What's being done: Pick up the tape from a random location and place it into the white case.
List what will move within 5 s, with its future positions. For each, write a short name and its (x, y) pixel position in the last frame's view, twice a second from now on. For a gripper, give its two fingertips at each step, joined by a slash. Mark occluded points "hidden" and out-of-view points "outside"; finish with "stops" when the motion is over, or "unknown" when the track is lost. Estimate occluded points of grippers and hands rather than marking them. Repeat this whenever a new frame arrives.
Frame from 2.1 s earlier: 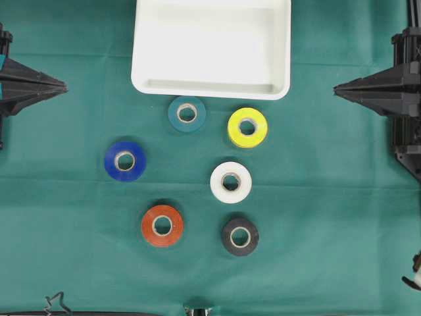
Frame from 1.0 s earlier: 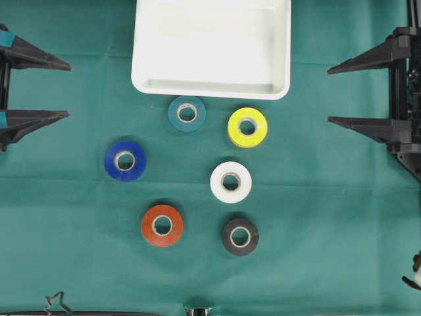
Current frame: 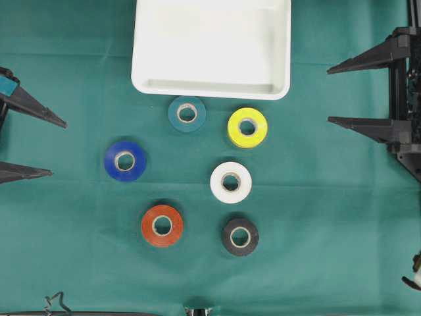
robot's left gripper: (72, 120)/(51, 180) (97, 125)/(78, 184) (181, 144)/(164, 204) (242, 158)/(226, 220) (244, 155)/(229, 216) (249, 160)/(234, 217) (251, 162)/(237, 217) (249, 163)/(235, 217) (250, 162)/(235, 217) (245, 167)/(231, 217) (239, 172)/(227, 218)
robot's right gripper: (334, 126)/(331, 66) (333, 126)/(330, 66) (332, 126)/(329, 66) (330, 126)/(328, 66) (330, 125)/(327, 66) (330, 125)/(327, 66) (325, 127)/(322, 68) stops

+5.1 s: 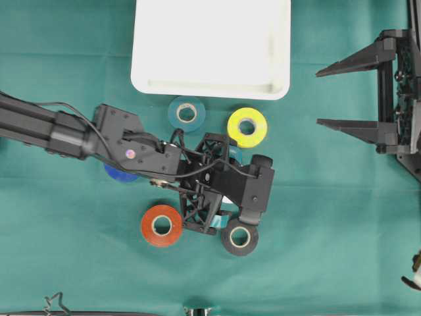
white tape roll: (231, 182) (231, 182) (230, 182) (229, 180) (229, 180) (231, 179) (231, 178) (232, 177) (232, 168) (233, 152) hidden
robot's left gripper: (239, 173)/(227, 218) (233, 175)/(222, 217) (226, 189)/(223, 202) (223, 190)/(221, 201) (228, 193)/(225, 205) (229, 193)/(225, 207) (227, 187)/(222, 202) (227, 187)/(222, 203) (227, 187)/(222, 202) (231, 147)/(229, 163) (221, 47)/(222, 61)

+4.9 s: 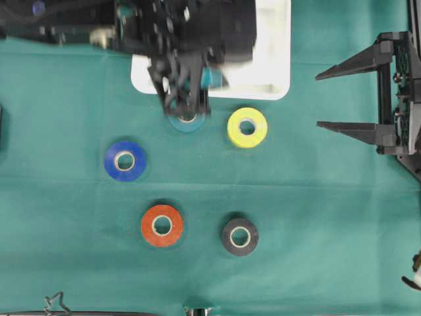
white tape roll: hidden (206, 0) (206, 1) (205, 2) (204, 8) (203, 15) (202, 21) (203, 30) stops
robot's left gripper: (226, 68)/(226, 83) (213, 11)/(215, 26) (213, 13)/(215, 27) (212, 14)/(214, 28) (211, 14)/(213, 28) (210, 22)/(212, 36) (204, 29)/(207, 41) (209, 38)/(212, 49) (207, 25)/(216, 61) (204, 22)/(214, 63) outside/(213, 43)

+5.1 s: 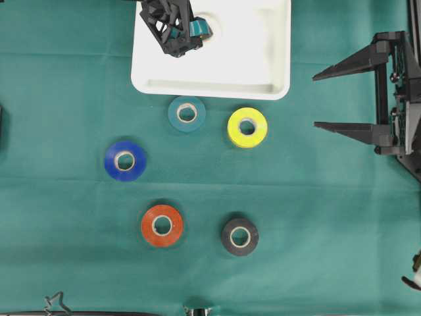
robot's left gripper: outside/(212, 41) (213, 50)/(214, 100) (197, 55)/(197, 108) (127, 46)/(127, 104) (80, 59)/(80, 114) (74, 67)/(74, 119) stops
robot's right gripper: (318, 130)/(316, 72) (318, 130)/(316, 72) (319, 129)/(316, 72) (320, 129)/(318, 71) (320, 130)/(318, 73) (318, 133)/(316, 77) (320, 137)/(316, 81) (322, 146)/(316, 91) (317, 147)/(311, 92) (274, 146)/(269, 92) (259, 141)/(256, 88)

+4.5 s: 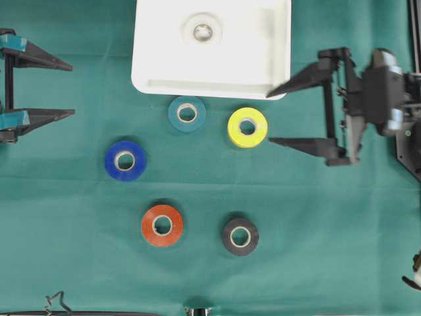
robot's right gripper: (275, 147)/(270, 92) (259, 141)/(256, 88) (260, 140)/(258, 88) (258, 143)/(258, 94) (257, 143)/(257, 94) (257, 143)/(257, 94) (252, 153)/(253, 109) (242, 161)/(243, 119) (243, 164)/(243, 124) (240, 150)/(240, 134) (241, 149)/(242, 133)

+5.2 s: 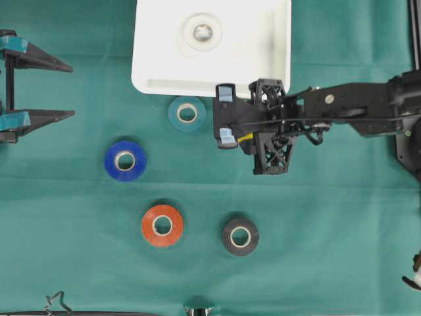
yellow tape roll: (247, 122) (253, 111) (257, 104) (261, 100) (261, 99) (261, 99) (261, 85) (268, 31) (271, 0) (268, 0) (266, 0)
robot's right gripper: (239, 146)/(239, 129) (243, 136)/(244, 118) (260, 126)/(260, 106) (262, 126)/(262, 106) (262, 126)/(263, 106) (262, 126)/(263, 106) (260, 110)/(261, 90) (255, 40)/(260, 21) (259, 11)/outside (257, 10)/outside (252, 9)/outside

